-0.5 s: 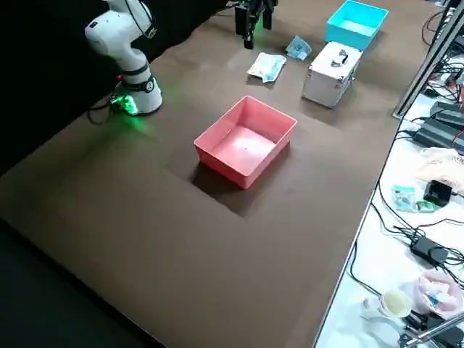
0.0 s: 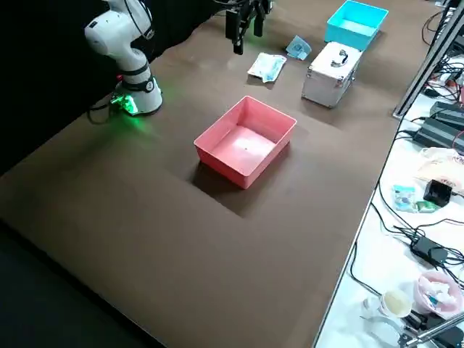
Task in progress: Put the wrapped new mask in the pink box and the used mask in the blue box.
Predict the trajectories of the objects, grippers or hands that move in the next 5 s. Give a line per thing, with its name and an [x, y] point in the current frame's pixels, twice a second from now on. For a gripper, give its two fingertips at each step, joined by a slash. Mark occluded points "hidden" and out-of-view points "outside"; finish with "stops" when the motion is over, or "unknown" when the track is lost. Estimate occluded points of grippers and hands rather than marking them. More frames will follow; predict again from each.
wrapped mask in white packet: [267, 67] [267, 67] [267, 67] [267, 67] [267, 67] [267, 67] [267, 67] [267, 67] [268, 68] [269, 69] [263, 77]
crumpled blue used mask: [299, 48] [299, 48] [299, 48] hidden hidden [299, 48] [320, 32] [344, 16] [349, 19] [354, 24] [353, 25]
left gripper: [239, 54]/[258, 36] [250, 60]/[267, 41] [260, 66]/[274, 47] [262, 69]/[276, 51] [262, 73]/[277, 56] [260, 78]/[276, 61] [258, 79]/[273, 63] [256, 80]/[271, 64] [258, 79]/[269, 68] [259, 79]/[267, 72] [253, 87]/[260, 82]
right gripper: outside outside [294, 42]/[303, 45] [293, 43]/[303, 47] [294, 43]/[303, 48] [298, 43]/[302, 45] [319, 27]/[322, 28] [341, 10]/[344, 11] [347, 14]/[361, 10] [353, 20]/[378, 11] outside

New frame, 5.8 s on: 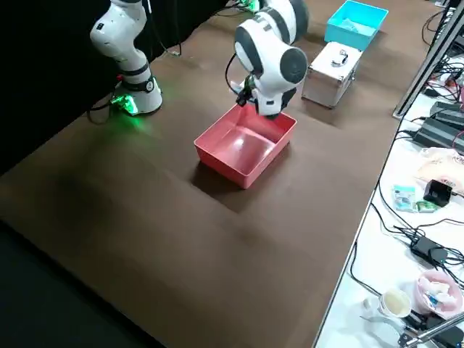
wrapped mask in white packet: [252, 91] [248, 109] [245, 127] [243, 140] [245, 142] stops
left gripper: [241, 104]/[248, 99] [236, 124]/[244, 118] [231, 143]/[239, 137] [230, 155]/[240, 147] [234, 154]/[251, 139] [242, 137]/[263, 119] [251, 108]/[272, 89] [250, 93]/[270, 72] [249, 77]/[267, 56] [250, 63]/[266, 42] [251, 54]/[267, 33]

